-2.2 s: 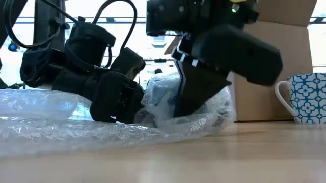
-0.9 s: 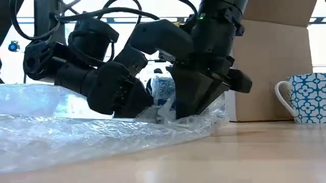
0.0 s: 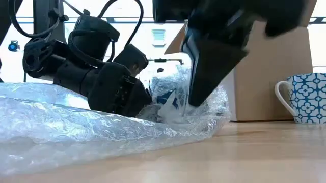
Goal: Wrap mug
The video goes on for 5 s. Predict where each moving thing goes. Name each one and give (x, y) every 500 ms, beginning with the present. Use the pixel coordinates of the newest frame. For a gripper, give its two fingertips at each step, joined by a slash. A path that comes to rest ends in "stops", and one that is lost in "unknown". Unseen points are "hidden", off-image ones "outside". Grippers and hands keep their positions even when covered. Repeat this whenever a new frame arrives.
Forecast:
blue leaf-patterned mug: (181, 99) (182, 99) (180, 99) (178, 100) (176, 101) (176, 101) (176, 101) (180, 100) (184, 99) (182, 99) (165, 100)
bubble wrap sheet: (113, 125) (113, 124) (111, 125) (109, 125) (107, 124) (107, 121) (107, 121) (114, 121) (121, 122) (116, 123) (103, 124)
left gripper: (165, 122)/(165, 114) (165, 122)/(165, 114) (163, 122)/(164, 114) (162, 121)/(163, 114) (157, 113)/(158, 106) (139, 86)/(141, 81) (124, 77)/(127, 75) (144, 93)/(147, 88) (163, 108)/(166, 100) (163, 106)/(166, 99) (149, 105)/(152, 98)
right gripper: (195, 107)/(190, 104) (189, 85)/(184, 82) (180, 120)/(175, 117) (179, 126)/(175, 123) (180, 124)/(176, 121) (180, 124)/(176, 121) (180, 124)/(176, 121) (181, 124)/(176, 121) (181, 124)/(176, 121) (183, 122)/(178, 119) (172, 107)/(168, 104)

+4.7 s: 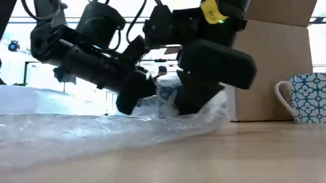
blue leaf-patterned mug: (181, 99) (158, 100) stops
bubble wrap sheet: (115, 124) (100, 122) (102, 113) (101, 114) (101, 116) (101, 117) (101, 118) (102, 118) (107, 120) (113, 122) (113, 121)
left gripper: (163, 105)/(166, 99) (144, 105)/(147, 98) stops
right gripper: (183, 121)/(179, 118) (169, 102)/(165, 99) (173, 101)/(169, 98) (173, 107)/(169, 104) (166, 83)/(162, 81) (166, 83)/(162, 81) (169, 90)/(165, 87) (172, 97)/(168, 94) (170, 104)/(165, 101) (169, 106)/(165, 103) (184, 91)/(180, 89)

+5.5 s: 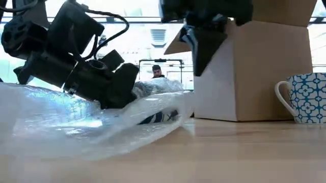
blue leaf-patterned mug: (158, 102) (156, 101) (151, 101) (149, 101) (149, 101) (148, 101) (148, 100) (147, 97) (153, 94) (156, 89) (161, 85)
bubble wrap sheet: (112, 120) (129, 111) (138, 103) (138, 101) (135, 96) (136, 90) (137, 87) (139, 84) (154, 78) (161, 71) (168, 68)
left gripper: (146, 106)/(148, 100) (145, 109)/(148, 104) (142, 112)/(145, 106) (136, 114)/(141, 108) (122, 111)/(129, 106) (109, 90)/(113, 87) (114, 84)/(124, 80) (119, 97)/(135, 87) (130, 114)/(147, 95) (134, 117)/(152, 94) (137, 113)/(152, 90)
right gripper: (199, 76)/(195, 74) (202, 105)/(198, 102) (160, 115)/(156, 112) (154, 114)/(150, 111) (153, 113)/(149, 110) (153, 110)/(149, 106) (151, 109)/(147, 105) (147, 101)/(143, 97) (151, 78)/(147, 75) (159, 62)/(154, 59) (168, 57)/(162, 54)

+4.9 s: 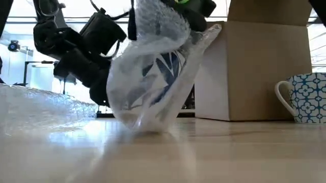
blue leaf-patterned mug: (154, 84) (187, 89) (190, 93) (187, 91) (185, 88) (186, 88) (186, 89) (184, 93) (185, 94) (187, 94) (189, 94)
bubble wrap sheet: (159, 67) (205, 69) (210, 75) (211, 77) (211, 76) (212, 74) (211, 75) (206, 80) (200, 87) stops
left gripper: (130, 113)/(147, 90) (164, 111)/(172, 88) (137, 87)/(141, 81) (153, 67)/(155, 63) (174, 51)/(177, 46) (178, 52)/(179, 47) (178, 53)/(180, 48) (172, 51)/(175, 47) (166, 49)/(169, 45) (164, 65)/(167, 61) (167, 67)/(169, 64)
right gripper: (164, 56)/(158, 53) (185, 59)/(179, 56) (188, 62)/(182, 60) (188, 56)/(182, 53) (187, 46)/(181, 43) (185, 31)/(180, 29) (183, 29)/(179, 27) (184, 57)/(179, 55) (186, 75)/(180, 73) (192, 75)/(186, 73) (207, 53)/(202, 50)

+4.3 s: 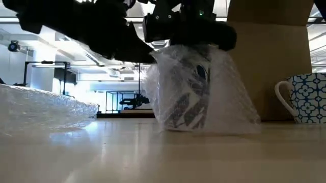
blue leaf-patterned mug: (186, 94) (188, 94) (190, 95) (189, 95) (187, 95) (183, 95) (177, 96) (171, 96) stops
bubble wrap sheet: (199, 90) (200, 88) (201, 86) (190, 85) (189, 88) (186, 92) (176, 92) (166, 93) stops
left gripper: (163, 64)/(166, 60) (166, 66)/(168, 63) (168, 68)/(170, 65) (166, 68)/(168, 65) (166, 70)/(168, 66) (165, 69)/(167, 66) (162, 68)/(166, 64) (160, 67)/(164, 63) (148, 69)/(151, 65) (145, 69)/(148, 65) (155, 65)/(158, 61)
right gripper: (186, 84)/(180, 81) (201, 62)/(196, 59) (227, 53)/(222, 50) (219, 57)/(213, 55) (196, 58)/(191, 55) (194, 68)/(189, 65) (188, 75)/(183, 72) (181, 82)/(176, 79) (180, 87)/(175, 84) (180, 87)/(175, 84) (181, 79)/(176, 76)

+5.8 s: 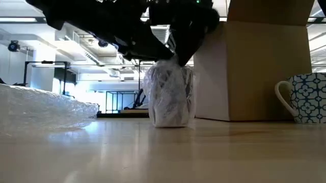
blue leaf-patterned mug: (172, 96) (172, 97) (172, 97) (184, 96) (197, 96) (201, 96) stops
bubble wrap sheet: (169, 94) (169, 94) (170, 96) (181, 95) (193, 95) (198, 95) (201, 95) (202, 94) (201, 93) stops
left gripper: (171, 59)/(174, 54) (167, 65)/(170, 59) (169, 65)/(171, 61) (163, 84)/(170, 78) (158, 104)/(168, 94) (147, 110)/(154, 105) (164, 97)/(167, 94) (185, 84)/(188, 80) (184, 83)/(186, 78) (184, 82)/(187, 77) (185, 80)/(187, 75)
right gripper: (182, 67)/(178, 64) (161, 47)/(157, 45) (184, 76)/(179, 73) (190, 83)/(185, 80) (197, 89)/(191, 87) (200, 93)/(195, 91) (201, 95)/(196, 93) (201, 93)/(196, 91) (202, 82)/(197, 80) (199, 66)/(194, 64) (192, 58)/(187, 56)

